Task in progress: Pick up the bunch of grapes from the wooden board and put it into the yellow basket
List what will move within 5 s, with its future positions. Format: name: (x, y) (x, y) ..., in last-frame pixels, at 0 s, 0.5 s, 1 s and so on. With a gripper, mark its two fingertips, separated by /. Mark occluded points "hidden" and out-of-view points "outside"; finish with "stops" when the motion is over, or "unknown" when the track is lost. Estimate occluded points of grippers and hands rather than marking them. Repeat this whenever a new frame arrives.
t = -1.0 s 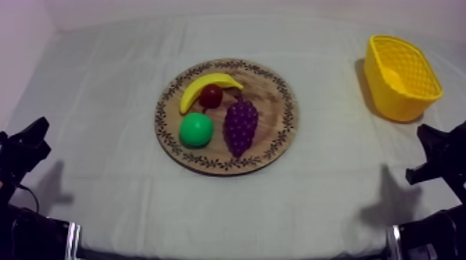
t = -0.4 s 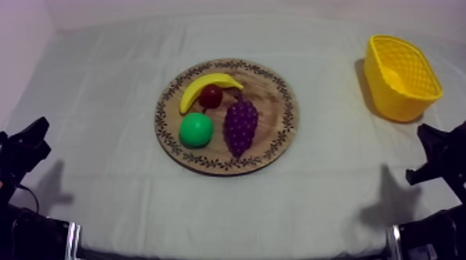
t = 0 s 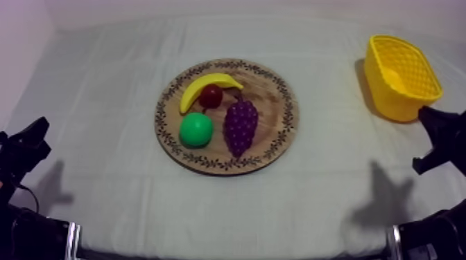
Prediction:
purple grape bunch: (241, 127) (241, 127) (241, 127) (241, 127) (241, 127) (241, 127) (241, 127) (241, 127) (241, 127) (255, 113) (290, 78)
robot's right gripper: (425, 114)/(425, 114) (406, 63)/(406, 63) (356, 35)/(356, 35) (296, 18)/(296, 18) (253, 40)/(253, 40) (245, 68)/(245, 68) (216, 64)/(275, 53) (221, 93)/(277, 78) (218, 117)/(266, 103) (220, 130)/(260, 117) (232, 113)/(263, 104)

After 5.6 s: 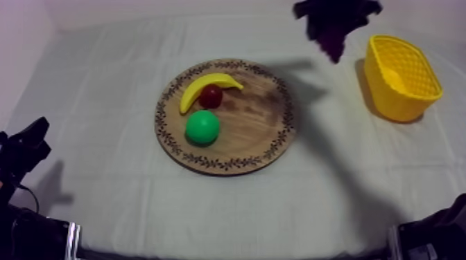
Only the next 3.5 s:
purple grape bunch: (331, 36) (366, 47) (400, 58) (405, 71) (398, 77) (394, 76) stops
robot's right gripper: (307, 36)/(337, 29) (396, 4)/(421, 1) (408, 52)/(430, 50) (394, 62)/(424, 63) (397, 57)/(431, 57) (407, 62)/(445, 56) (419, 99)/(452, 89) (415, 130)/(436, 123)

